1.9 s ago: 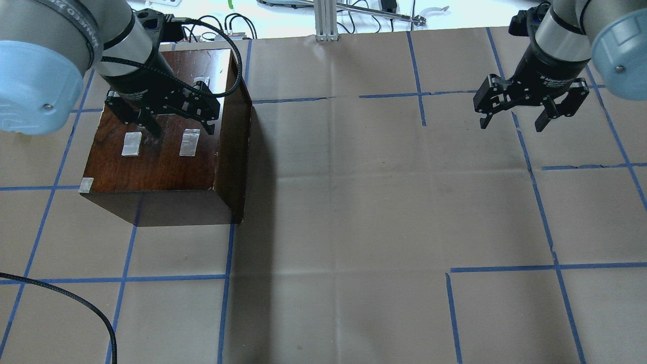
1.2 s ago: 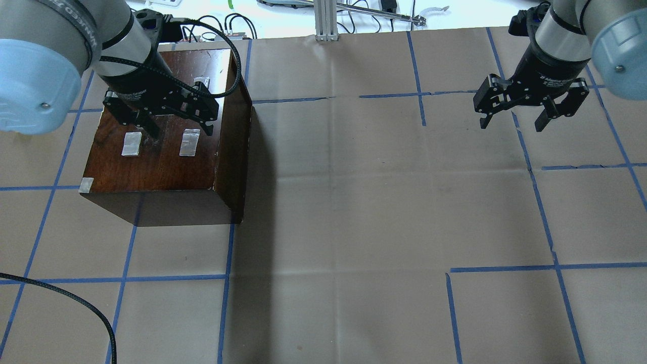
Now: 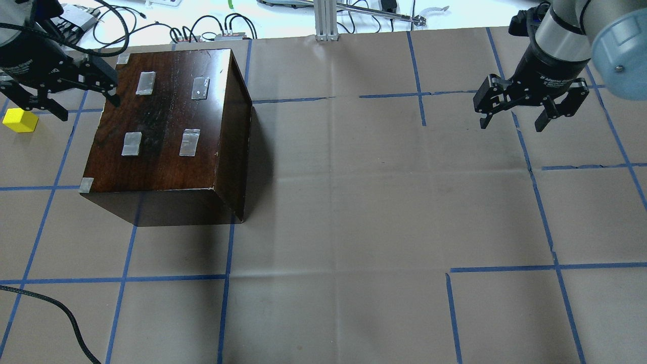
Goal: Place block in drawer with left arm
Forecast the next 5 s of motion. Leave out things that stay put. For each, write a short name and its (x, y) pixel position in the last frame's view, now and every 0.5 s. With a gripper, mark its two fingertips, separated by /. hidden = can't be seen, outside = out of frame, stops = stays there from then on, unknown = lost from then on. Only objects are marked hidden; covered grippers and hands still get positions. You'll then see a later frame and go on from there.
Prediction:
light wooden drawer with dark front: hidden hidden hidden hidden hidden hidden hidden hidden (137, 134) (124, 135) (114, 136)
robot's left gripper: (71, 117)/(119, 103) (33, 106)/(75, 94) (25, 113)/(59, 103) (42, 124)/(73, 116) (60, 130)/(88, 122) (73, 133)/(100, 125) (81, 136)/(107, 128) (77, 136)/(103, 129) (70, 135)/(96, 128) (56, 138)/(82, 131) (38, 140)/(64, 133)

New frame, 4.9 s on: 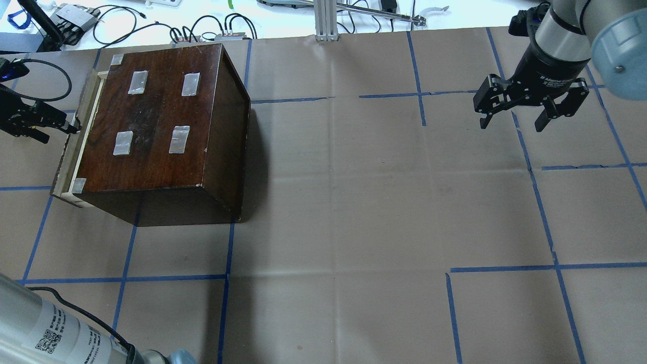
yellow block: hidden hidden (20, 120) (20, 120) (20, 120) (20, 120) (20, 120) (20, 120) (19, 120) (12, 114) (0, 103)
light wooden drawer with dark front: (116, 135) (105, 137) (95, 139) stops
robot's left gripper: (44, 140)/(70, 134) (26, 139)/(53, 133) (18, 141)/(47, 136) outside/(28, 136) outside/(4, 116) outside outside/(3, 103) outside/(22, 116) (6, 123)/(31, 122) (6, 119)/(23, 119) outside

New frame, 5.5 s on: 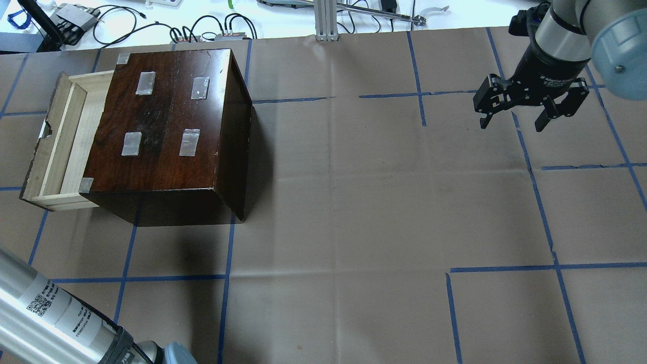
yellow block: hidden hidden (23, 128) (45, 138) (63, 145) (73, 152) (79, 157) stops
robot's left gripper: outside outside outside/(18, 130) (36, 143)/(60, 138) (59, 151)/(82, 147) (72, 156)/(94, 153) (52, 147)/(91, 141) (32, 136)/(75, 130) (53, 130)/(99, 121) (105, 133)/(154, 123) (149, 143)/(199, 134)

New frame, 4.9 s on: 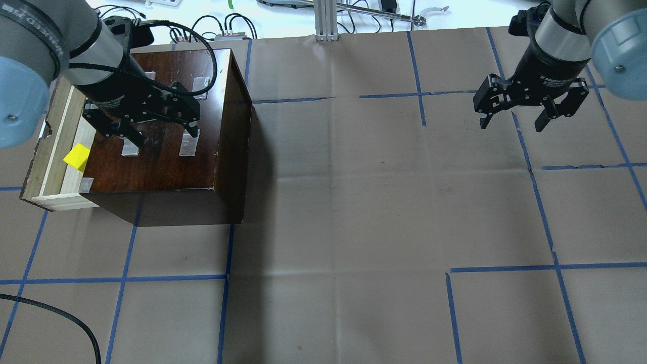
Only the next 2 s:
robot's left gripper: (143, 141)/(192, 132) (157, 146)/(207, 138) stops

